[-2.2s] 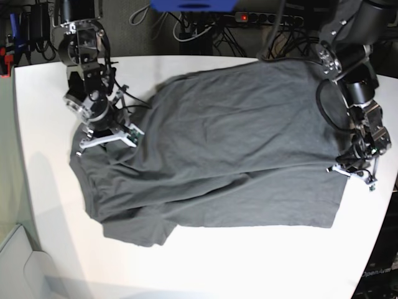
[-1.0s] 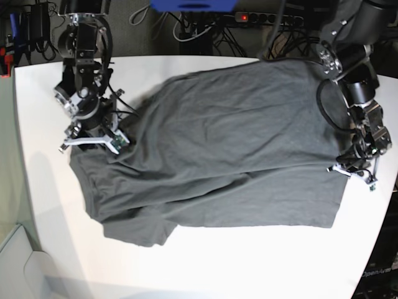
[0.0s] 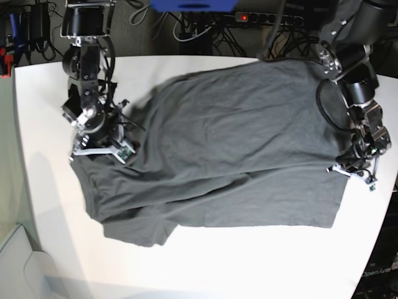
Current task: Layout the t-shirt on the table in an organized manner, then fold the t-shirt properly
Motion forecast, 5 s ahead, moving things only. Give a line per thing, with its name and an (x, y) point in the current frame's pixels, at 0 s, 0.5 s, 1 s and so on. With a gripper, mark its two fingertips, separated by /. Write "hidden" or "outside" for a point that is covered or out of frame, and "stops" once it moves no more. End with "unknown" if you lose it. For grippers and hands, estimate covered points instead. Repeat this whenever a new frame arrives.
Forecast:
grey t-shirt: (223, 153) (225, 153) (223, 153) (222, 149) (221, 146) (222, 146) (226, 150) (225, 151) (221, 150) (217, 148) (215, 146)
robot's right gripper: (119, 139)/(106, 152) (131, 142)/(129, 144) (111, 132)/(109, 134) (104, 75)/(103, 76) (61, 81)/(48, 93) (105, 137)/(101, 140) (104, 164)/(102, 166) (76, 198)/(73, 199) (123, 147)/(121, 150) (97, 91)/(96, 93) (65, 108)/(63, 110)

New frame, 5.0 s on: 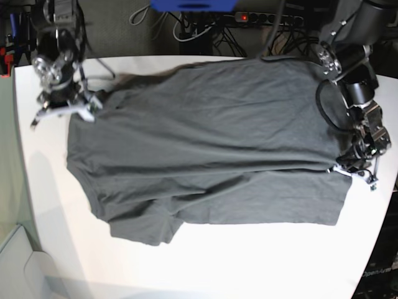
grey t-shirt: (215, 146) (214, 146) (213, 145) (211, 143) (209, 141) (207, 143) (205, 147) (203, 151) (201, 151) stops
robot's left gripper: (345, 171)/(344, 171) (345, 170)/(345, 171) (345, 170)/(345, 170) (346, 175)/(346, 175) (349, 145)/(349, 145) (336, 138)/(336, 138) (334, 152)/(333, 152) (335, 163)/(334, 163) (329, 196)/(329, 196) (310, 191)/(309, 191) (306, 200)/(306, 200)
robot's right gripper: (65, 108)/(63, 110) (109, 143)/(108, 145) (90, 74)/(89, 76) (80, 107)/(79, 110) (115, 151)/(113, 153) (109, 154)/(107, 156) (97, 175)/(95, 176) (88, 192)/(86, 194) (109, 198)/(107, 200) (105, 194)/(103, 195) (111, 184)/(109, 185)

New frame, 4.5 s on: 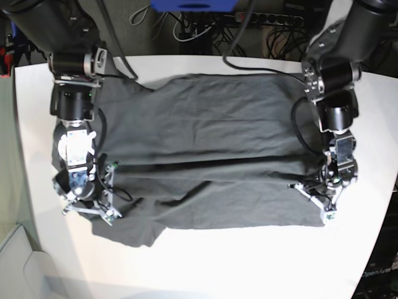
robot's left gripper: (310, 191)/(309, 191) (306, 200)/(306, 200) (307, 207)/(307, 207) (313, 231)/(313, 231) (323, 183)/(323, 183) (343, 128)/(330, 130) (362, 95)/(340, 99) (367, 81)/(334, 85) (353, 75)/(322, 80) (350, 81)/(320, 87) (330, 92)/(324, 93)
robot's right gripper: (105, 194)/(103, 195) (111, 184)/(109, 185) (116, 193)/(114, 195) (77, 236)/(74, 237) (94, 171)/(91, 172) (78, 144)/(69, 148) (76, 116)/(55, 124) (67, 100)/(45, 107) (67, 95)/(46, 103) stops

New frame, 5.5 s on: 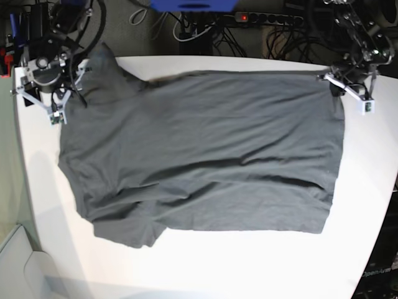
grey t-shirt: (197, 149) (198, 149) (198, 148) (198, 148) (198, 147) (200, 144) (202, 141) (203, 145) (203, 155) (204, 164) (205, 173)
robot's left gripper: (336, 91)/(335, 92) (338, 92)/(336, 92) (340, 91)/(339, 91) (340, 90)/(339, 90) (341, 90)/(340, 90) (359, 94)/(358, 94) (359, 86)/(358, 86) (365, 90)/(364, 90) (368, 117)/(367, 118) (357, 143)/(355, 143) (354, 152)/(352, 152)
robot's right gripper: (68, 94)/(45, 100) (83, 94)/(59, 100) (91, 88)/(67, 94) (98, 91)/(75, 96) (83, 90)/(82, 90) (72, 93)/(71, 93) (76, 73)/(74, 74) (76, 83)/(75, 83) (70, 105)/(69, 106) (66, 136)/(65, 136) (72, 152)/(71, 152)

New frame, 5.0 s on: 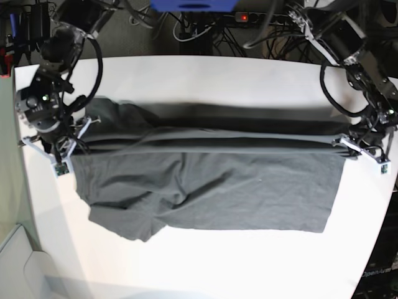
robot's left gripper: (353, 152)/(352, 152) (353, 160)/(352, 160) (347, 157)/(346, 158) (347, 161)/(346, 161) (359, 157)/(339, 163) (365, 144)/(345, 149) (359, 134)/(341, 141) (351, 139)/(332, 144) (339, 142)/(336, 143) (353, 135)/(332, 139) (353, 132)/(330, 136)
robot's right gripper: (71, 151)/(70, 152) (78, 171)/(77, 172) (90, 169)/(89, 169) (98, 176)/(97, 177) (99, 177)/(78, 184) (87, 147)/(63, 155) (88, 142)/(64, 150) (77, 147)/(53, 154) (82, 130)/(58, 137) (82, 136)/(59, 143) (84, 135)/(60, 142)

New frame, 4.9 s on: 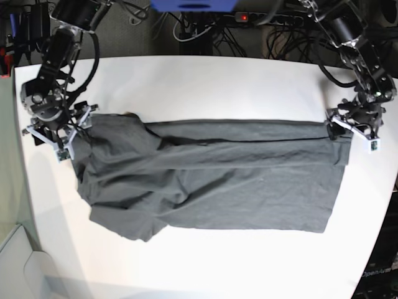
grey t-shirt: (206, 174) (206, 174) (206, 174) (207, 174) (207, 174) (208, 172) (214, 163) (219, 155) (222, 157) (225, 157) (226, 156)
robot's left gripper: (354, 133)/(331, 137) (350, 132)/(333, 135) (343, 133)/(341, 134) (342, 133)/(342, 133) (342, 133)/(341, 133) (343, 132)/(342, 132) (363, 130)/(362, 130) (390, 132)/(389, 131) (381, 134)/(380, 134) (383, 145)/(382, 145) (386, 131)/(385, 131)
robot's right gripper: (84, 135)/(60, 142) (84, 135)/(60, 142) (83, 142)/(59, 149) (78, 137)/(56, 141) (75, 143)/(58, 146) (71, 138)/(69, 139) (65, 129)/(63, 130) (60, 119)/(58, 121) (55, 153)/(54, 154) (76, 160)/(74, 162) (74, 139)/(72, 141)

